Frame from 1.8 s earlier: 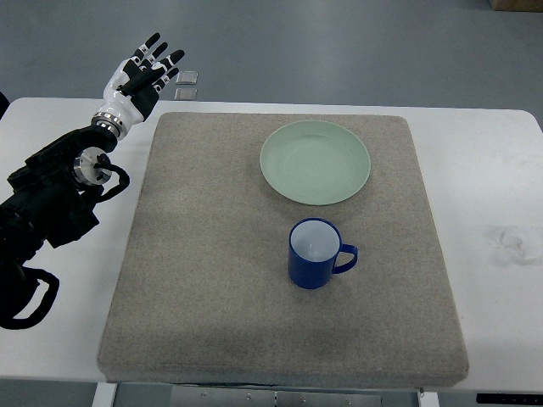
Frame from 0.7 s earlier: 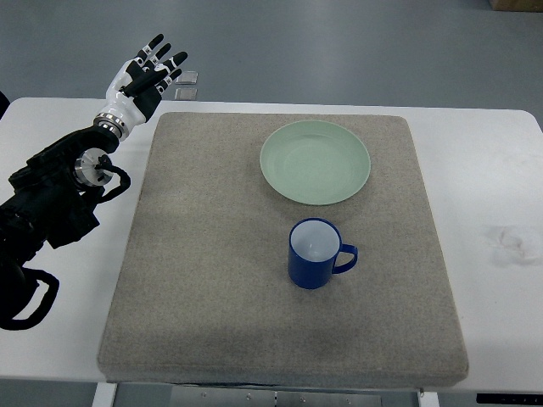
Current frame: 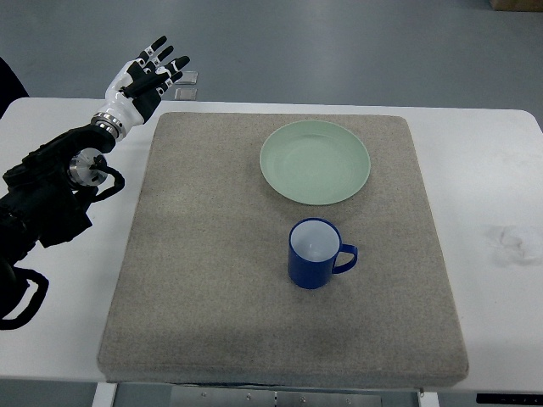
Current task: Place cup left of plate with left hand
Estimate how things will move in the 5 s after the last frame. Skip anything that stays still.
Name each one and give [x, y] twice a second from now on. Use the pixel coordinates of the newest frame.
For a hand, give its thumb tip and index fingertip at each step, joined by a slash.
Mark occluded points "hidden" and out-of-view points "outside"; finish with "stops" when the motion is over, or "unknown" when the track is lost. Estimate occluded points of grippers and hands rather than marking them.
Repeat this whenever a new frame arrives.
black and white five-fingered robot hand: [188, 58]/[165, 37] [195, 68]/[178, 40] [198, 105]/[194, 64] [209, 158]/[223, 108] [224, 214]/[253, 155] [235, 249]/[271, 188] [260, 257]/[295, 195] [289, 263]/[320, 200] [300, 267]/[331, 203] [307, 273]/[338, 209] [314, 273]/[343, 210]

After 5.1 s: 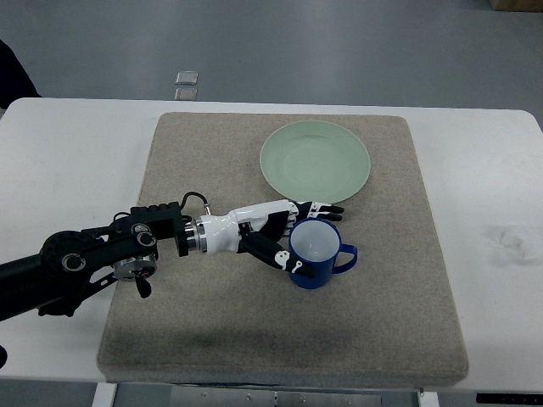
blue mug with white interior: [317, 254] [317, 254] [318, 253] [319, 252] [320, 244] [319, 222] [275, 178] [213, 145] [180, 130] [174, 131] [181, 138]
black and white five-fingered robot hand: [315, 273]/[344, 209] [318, 277]/[347, 212] [320, 275]/[349, 214] [322, 272]/[350, 219] [325, 261]/[350, 216] [324, 238]/[348, 194] [283, 191]/[300, 146] [225, 150]/[230, 111] [194, 130]/[192, 94] [189, 132]/[183, 94] [196, 138]/[184, 96]

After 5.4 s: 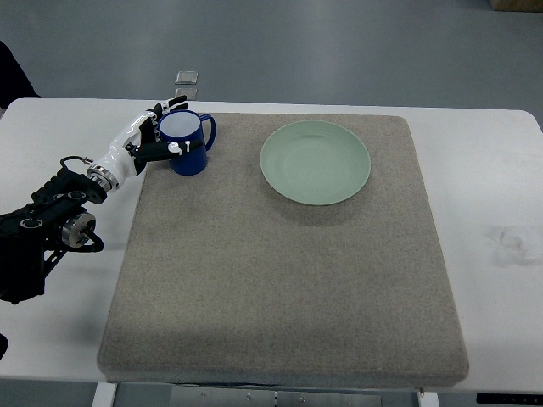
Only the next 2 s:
black and white five-fingered robot hand: [202, 143]/[186, 98] [208, 140]/[190, 90] [202, 131]/[181, 78] [173, 96]/[145, 46] [152, 77]/[120, 42]

